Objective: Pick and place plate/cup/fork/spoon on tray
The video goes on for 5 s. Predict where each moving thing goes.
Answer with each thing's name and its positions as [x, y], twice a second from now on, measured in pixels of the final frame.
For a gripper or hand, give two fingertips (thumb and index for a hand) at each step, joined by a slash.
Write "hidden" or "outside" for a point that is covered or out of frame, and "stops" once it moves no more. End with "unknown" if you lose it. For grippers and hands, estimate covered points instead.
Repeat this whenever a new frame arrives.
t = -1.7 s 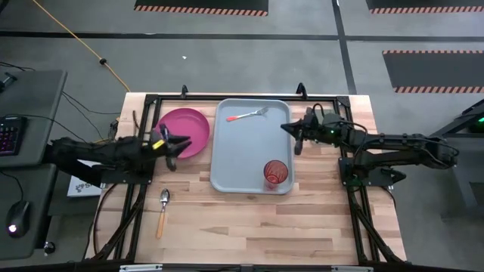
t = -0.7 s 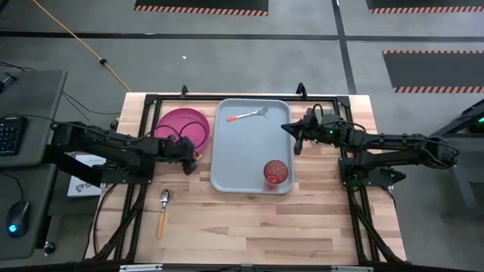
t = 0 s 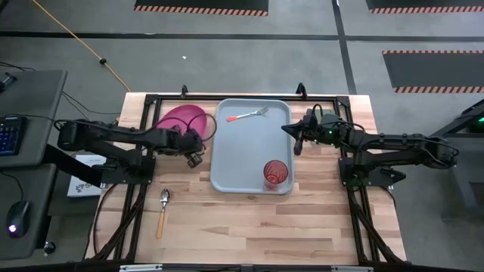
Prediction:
pink plate: [181, 130] [216, 129] [242, 134] [249, 144] [250, 144] [251, 138] [251, 138] [248, 140] [243, 143] stops
robot's left gripper: [193, 144]/[193, 144] [222, 145]/[222, 145] [235, 160]/[235, 160] [238, 166]/[237, 167] [238, 158]/[236, 165] [233, 153]/[231, 163] [241, 150]/[241, 151] [239, 159]/[239, 159] [241, 168]/[241, 168] [243, 160]/[243, 160] [208, 135]/[208, 135]

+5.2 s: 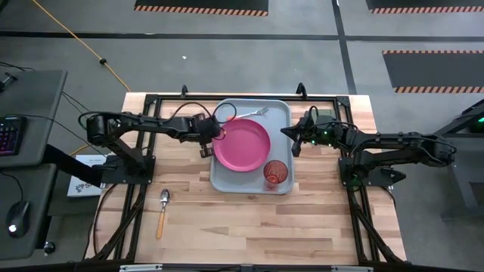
robot's left gripper: [210, 136]/[210, 136] [216, 140]/[216, 140] [212, 144]/[212, 144] [183, 179]/[186, 184] [170, 195]/[176, 200] [155, 207]/[163, 211] [158, 208]/[166, 212] [165, 208]/[166, 208] [183, 186]/[185, 187] [205, 126]/[206, 128] [237, 96]/[238, 98]

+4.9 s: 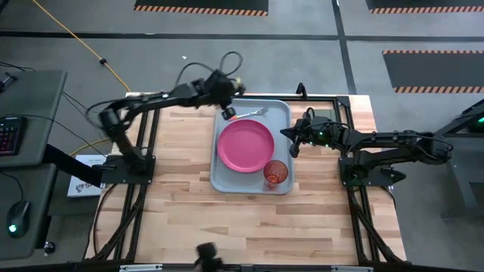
human hand: outside [222, 266]/[225, 253] [224, 267]/[228, 255] [219, 264]/[223, 252] [215, 262]/[220, 250] outside outside outside outside [193, 270]/[197, 260] [194, 270]/[197, 259]
robot's left gripper: [232, 97]/[233, 98] [246, 105]/[246, 106] [249, 110]/[250, 113] [245, 108]/[246, 110] [244, 109]/[244, 112] [232, 111]/[232, 111] [221, 122]/[221, 122] [220, 120]/[220, 120] [221, 121]/[221, 121] [226, 115]/[226, 115] [229, 113]/[229, 113]

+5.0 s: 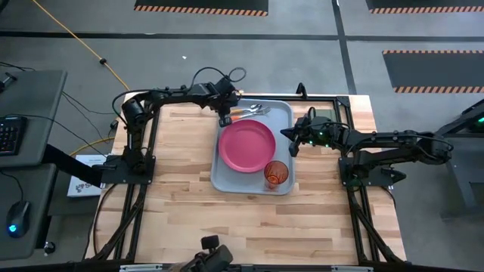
human hand: [194, 270]/[197, 259] [196, 267]/[200, 256] [198, 262]/[202, 250] outside outside outside outside outside outside outside outside
robot's left gripper: [229, 113]/[229, 113] [230, 114]/[230, 114] [233, 105]/[233, 105] [237, 96]/[237, 96] [229, 109]/[229, 109] [226, 111]/[226, 111] [226, 111]/[226, 111] [226, 111]/[226, 111] [226, 112]/[226, 112] [224, 114]/[224, 114] [209, 127]/[209, 127]
robot's right gripper: [280, 131]/[280, 131] [280, 132]/[280, 132] [280, 130]/[280, 130] [283, 105]/[283, 105] [273, 106]/[273, 106] [271, 108]/[271, 108] [267, 113]/[267, 113] [265, 115]/[265, 115] [274, 112]/[274, 112] [276, 116]/[276, 116] [274, 121]/[274, 121]

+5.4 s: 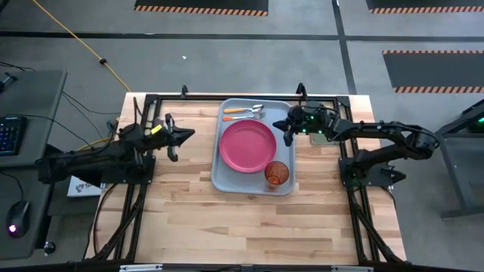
robot's left gripper: [196, 131]/[196, 131] [196, 150]/[196, 150] [192, 151]/[192, 151] [193, 150]/[193, 150] [193, 150]/[193, 150] [193, 150]/[193, 150] [193, 150]/[193, 150] [193, 154]/[193, 154] stops
robot's right gripper: [273, 124]/[273, 124] [272, 128]/[272, 128] [280, 133]/[280, 133] [292, 136]/[292, 136] [295, 148]/[295, 148] [301, 153]/[301, 153] stops

